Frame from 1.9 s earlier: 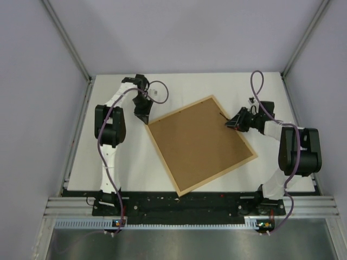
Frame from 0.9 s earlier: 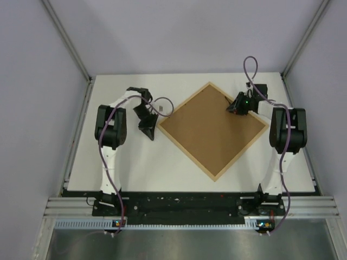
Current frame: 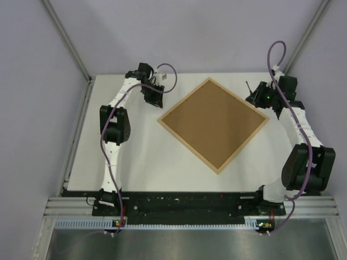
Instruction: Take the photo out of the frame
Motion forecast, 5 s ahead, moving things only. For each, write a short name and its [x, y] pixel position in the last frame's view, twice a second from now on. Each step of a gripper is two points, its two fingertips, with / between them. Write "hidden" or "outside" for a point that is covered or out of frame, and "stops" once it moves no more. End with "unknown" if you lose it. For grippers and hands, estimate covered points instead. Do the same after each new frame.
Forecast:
red-handled screwdriver: [253, 95] [267, 111] [270, 118] [250, 115] [224, 116] [198, 118] [197, 120] [197, 120] [198, 121] [198, 111] [197, 102]
robot's left gripper: [157, 106]/[161, 107] [162, 117]/[166, 118] [163, 129]/[167, 130] [163, 150]/[167, 151] [153, 108]/[161, 111] [167, 99]/[173, 105] [182, 114]/[184, 121] [184, 116]/[184, 119] [186, 119]/[186, 119] [183, 112]/[183, 112] [185, 105]/[185, 105]
robot's right gripper: [247, 100]/[249, 100] [271, 121]/[274, 123] [265, 130]/[268, 131] [248, 121]/[251, 122] [234, 100]/[236, 100] [200, 127]/[201, 126] [198, 129]/[198, 128] [198, 130]/[198, 129] [198, 130]/[199, 129] [204, 116]/[204, 114] [201, 108]/[201, 108]

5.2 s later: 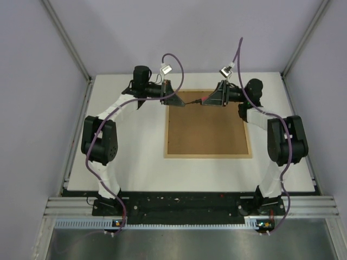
red-handled screwdriver: [198, 101] [198, 103] [198, 104] [198, 105] [198, 105] [197, 121] [193, 134] [188, 142] [186, 137] stops
robot's left gripper: [185, 105]/[185, 105] [185, 106]/[185, 106] [185, 107]/[185, 107] [185, 107]/[185, 107] [184, 106]/[185, 106] [165, 100]/[170, 99] [157, 128]/[167, 127] [156, 134]/[165, 134] [158, 137]/[167, 137] [159, 139]/[168, 138] [161, 140]/[170, 138]
robot's right gripper: [202, 104]/[200, 104] [198, 101]/[198, 101] [198, 108]/[198, 108] [197, 107]/[197, 106] [196, 107]/[196, 107] [199, 122]/[199, 122] [193, 140]/[194, 141] [188, 143]/[189, 143] [187, 135]/[188, 136] [185, 138]/[186, 138] [185, 139]/[186, 140]

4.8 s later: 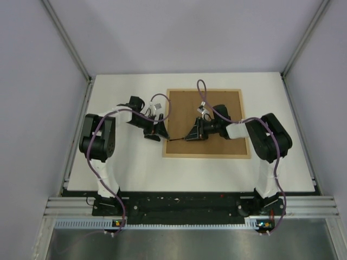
red-handled screwdriver: [185, 138] [184, 139] [183, 139] [181, 136] [179, 131] [179, 131] [177, 131] [179, 129] [196, 122] [208, 122] [211, 126]
robot's left gripper: [160, 140]/[169, 138] [163, 140]/[171, 137] [163, 140]/[172, 137] [163, 140]/[172, 136] [166, 142]/[174, 138] [166, 142]/[175, 139] [165, 141]/[175, 138] [167, 142]/[177, 140] [158, 135]/[170, 135] [154, 135]/[165, 138] [153, 139]/[166, 143]
robot's right gripper: [185, 139]/[186, 140] [184, 140]/[186, 140] [183, 140]/[184, 141] [182, 139]/[183, 140] [175, 125]/[177, 126] [176, 126]/[178, 127] [173, 125]/[175, 126] [173, 126]/[175, 126] [189, 119]/[191, 119] [204, 116]/[206, 116] [208, 123]/[210, 123]

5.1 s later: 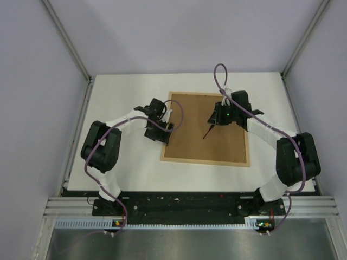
red-handled screwdriver: [211, 126] [212, 125] [212, 125] [210, 125] [209, 125] [209, 125] [209, 125] [209, 125] [209, 125] [207, 124] [206, 116]
robot's left gripper: [155, 140]/[167, 144] [161, 141]/[167, 144] [162, 142]/[166, 143] [160, 143]/[163, 143] [160, 139]/[164, 140] [159, 141]/[166, 143] [159, 142]/[165, 145] [160, 143]/[163, 145] [159, 143]/[162, 144] [160, 139]/[161, 139] [152, 122]/[159, 121]
robot's right gripper: [209, 121]/[211, 121] [209, 120]/[211, 120] [209, 120]/[211, 120] [206, 118]/[208, 118] [206, 119]/[208, 118] [206, 119]/[208, 118] [206, 119]/[208, 118] [206, 119]/[208, 118] [205, 119]/[207, 119] [204, 120]/[206, 120] [202, 112]/[205, 112]

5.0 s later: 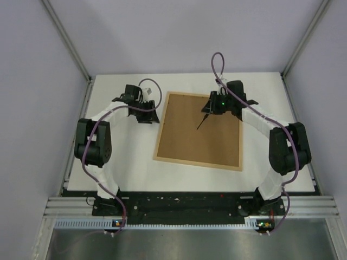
wooden picture frame: [201, 128] [202, 129] [208, 131] [209, 131] stops
red-handled screwdriver: [206, 116] [218, 108] [215, 100] [209, 100] [204, 100] [203, 101] [204, 104] [200, 113] [197, 116] [198, 118] [197, 120]
robot's left gripper: [152, 122]/[159, 122] [158, 138]/[164, 136] [168, 145]/[174, 144] [169, 108]/[179, 108] [192, 117]/[197, 119] [198, 114]/[199, 114] [200, 115]/[200, 115] [193, 124]/[193, 124] [192, 126]/[192, 126] [192, 128]/[192, 128] [191, 129]/[191, 129]
robot's right gripper: [202, 111]/[204, 111] [215, 102]/[218, 103] [210, 92]/[213, 92] [202, 97]/[203, 98] [198, 93]/[199, 94] [197, 93]/[197, 94] [197, 94]/[199, 95] [203, 96]/[205, 94] [205, 110]/[207, 108] [199, 116]/[199, 113] [198, 118]/[198, 116]

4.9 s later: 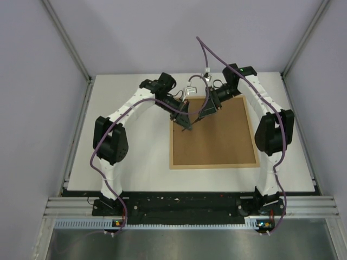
red-handled screwdriver: [197, 120] [197, 120] [197, 122] [195, 124] [193, 126] [190, 128] stops
robot's left gripper: [191, 129]/[191, 129] [191, 129]/[191, 129] [188, 125]/[191, 129] [158, 123]/[167, 124] [158, 130]/[168, 128] [163, 132]/[172, 128] [167, 131]/[175, 127] [169, 131]/[177, 126] stops
robot's right gripper: [198, 117]/[198, 115] [197, 121]/[197, 119] [197, 123]/[197, 122] [198, 135]/[199, 135] [192, 126]/[193, 125] [189, 128]/[191, 128] stops

